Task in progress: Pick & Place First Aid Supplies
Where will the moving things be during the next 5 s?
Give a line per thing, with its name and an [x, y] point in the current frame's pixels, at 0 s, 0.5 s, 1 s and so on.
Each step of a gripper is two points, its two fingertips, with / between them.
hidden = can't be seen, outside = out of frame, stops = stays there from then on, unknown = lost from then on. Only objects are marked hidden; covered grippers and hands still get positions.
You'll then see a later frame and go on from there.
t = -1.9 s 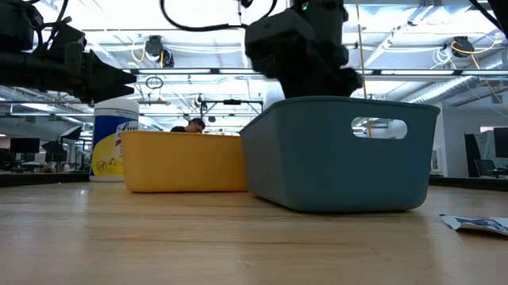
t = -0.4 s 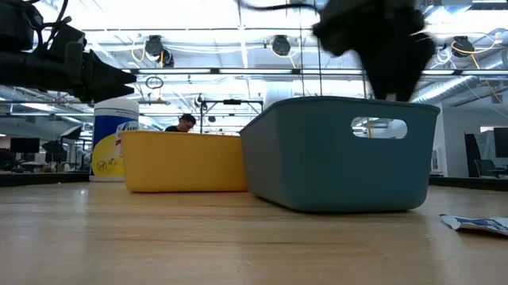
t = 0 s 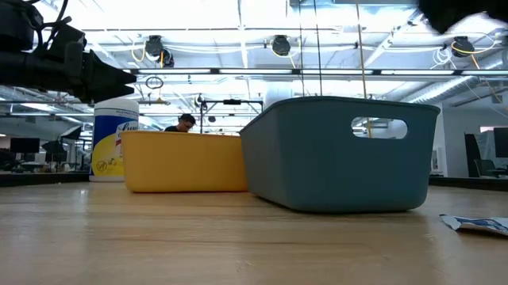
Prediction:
robot's right gripper: outside outside outside outside outside outside outside outside outside outside [410, 110]/[410, 110]

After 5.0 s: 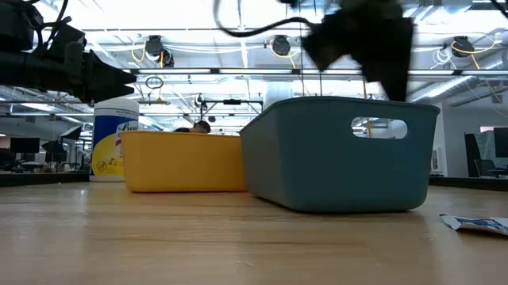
robot's right gripper: [401, 111]/[401, 111] [328, 117]/[328, 117] [311, 158]/[312, 158] [306, 153]/[322, 153] [341, 128]/[369, 128] [438, 127]/[472, 123] outside outside outside outside outside

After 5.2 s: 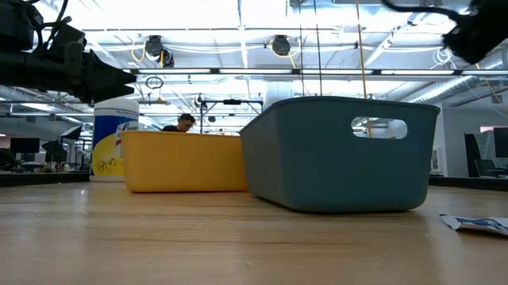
robot's right gripper: outside [412, 105]/[412, 105] [301, 103]/[301, 103] [286, 146]/[286, 146] [279, 129]/[291, 132] [361, 93]/[360, 104] outside/[495, 83] outside outside outside outside

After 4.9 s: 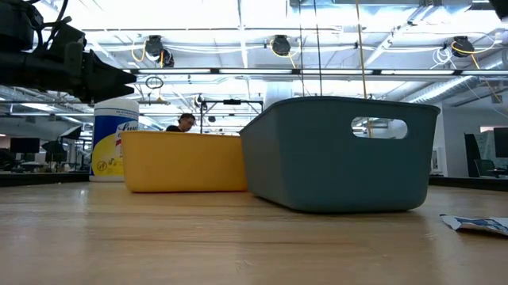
white gauze roll: hidden [488, 63] [337, 74] hidden hidden hidden hidden hidden hidden hidden hidden
robot's right gripper: outside outside [356, 91]/[356, 91] [299, 140]/[299, 140] [300, 153]/[301, 153] [319, 126]/[329, 129] [383, 77]/[404, 88] outside outside/[503, 85] outside outside/[502, 197]

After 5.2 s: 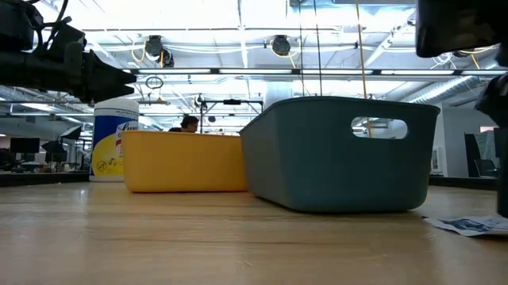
blue and white packet: [474, 226] [474, 226] [475, 226] [473, 227] [470, 227] [468, 227] [472, 225] [476, 222] [471, 206] [432, 141] [394, 76]
robot's right gripper: outside/[493, 197] outside/[506, 202] outside outside [497, 180]/outside [491, 187]/outside [494, 224]/outside outside outside outside [407, 39]/[407, 39]

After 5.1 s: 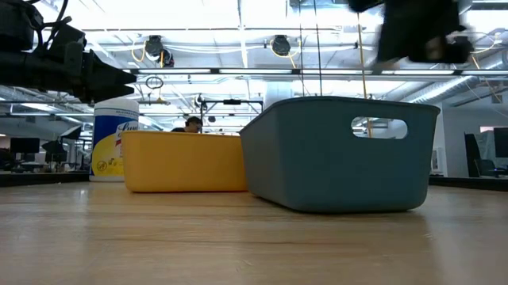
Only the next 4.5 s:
robot's right gripper: [374, 52]/[374, 52] [310, 93]/[310, 93] [313, 144]/[313, 144] [294, 123]/[310, 136] [309, 62]/[311, 66] [356, 48]/[366, 52] [371, 97]/[382, 102] [378, 81]/[391, 89] [378, 80]/[392, 89] [379, 103]/[392, 108]

